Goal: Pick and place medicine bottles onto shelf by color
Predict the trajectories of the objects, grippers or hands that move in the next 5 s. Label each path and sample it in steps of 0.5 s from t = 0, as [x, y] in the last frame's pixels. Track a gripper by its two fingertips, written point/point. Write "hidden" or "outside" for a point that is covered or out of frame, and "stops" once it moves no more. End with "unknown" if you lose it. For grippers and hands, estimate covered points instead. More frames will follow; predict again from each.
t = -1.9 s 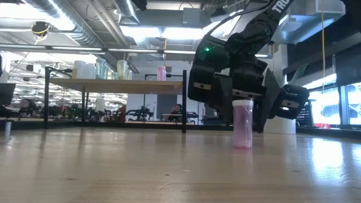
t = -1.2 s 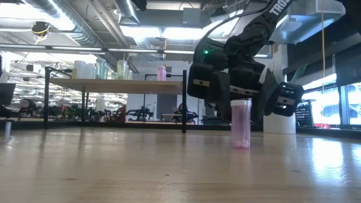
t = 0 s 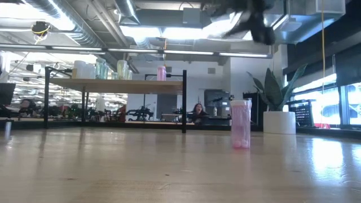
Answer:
robot's left gripper: outside [190, 15]/[189, 4] [232, 64]/[235, 56] [240, 96]/[243, 93] [242, 95]/[245, 91] [242, 98]/[246, 93] [242, 98]/[246, 93] [241, 98]/[246, 93] [240, 99]/[245, 94] [239, 100]/[246, 94] [240, 114]/[247, 112]
robot's right gripper: [211, 23]/[221, 41] outside outside outside outside stops

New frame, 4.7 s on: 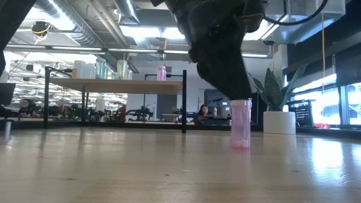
pink medicine bottle with white cap: [241, 124] [241, 124] [239, 123] [227, 107] [215, 69] [192, 38] [175, 34] [167, 39] [160, 43] [159, 43] [154, 43]
robot's left gripper: [239, 105]/[246, 100] [245, 114]/[254, 112] [246, 113]/[251, 113] [236, 112]/[240, 111] [225, 63]/[230, 59] [194, 35]/[199, 31] [170, 38]/[176, 37] [165, 50]/[171, 49] [160, 41]/[165, 41] [161, 40]/[166, 39] [158, 38]/[163, 37]

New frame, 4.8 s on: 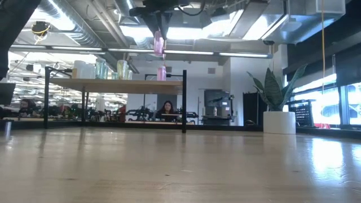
pink medicine bottle with white cap: [159, 43] [148, 41] [153, 55] [157, 65] [159, 68] [158, 69] [155, 70] stops
robot's left gripper: [159, 41]/[164, 40] [147, 38]/[152, 37] [159, 56]/[164, 55] [157, 62]/[162, 61] [159, 66]/[164, 65] [158, 67]/[165, 66] [157, 67]/[165, 66] [155, 67]/[163, 67] [154, 66]/[162, 65] [145, 34]/[150, 32] outside

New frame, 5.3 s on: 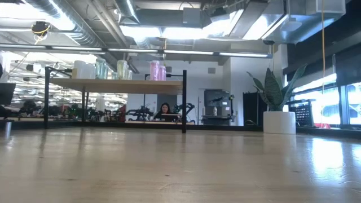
robot's left gripper: outside outside [84, 2]/[84, 2] [90, 22]/[90, 22] [92, 31]/[92, 31] [92, 35]/[92, 34] stops
robot's right gripper: outside outside outside outside outside outside [313, 2]/[312, 2] [302, 29]/[302, 29] [302, 34]/[301, 35] stops

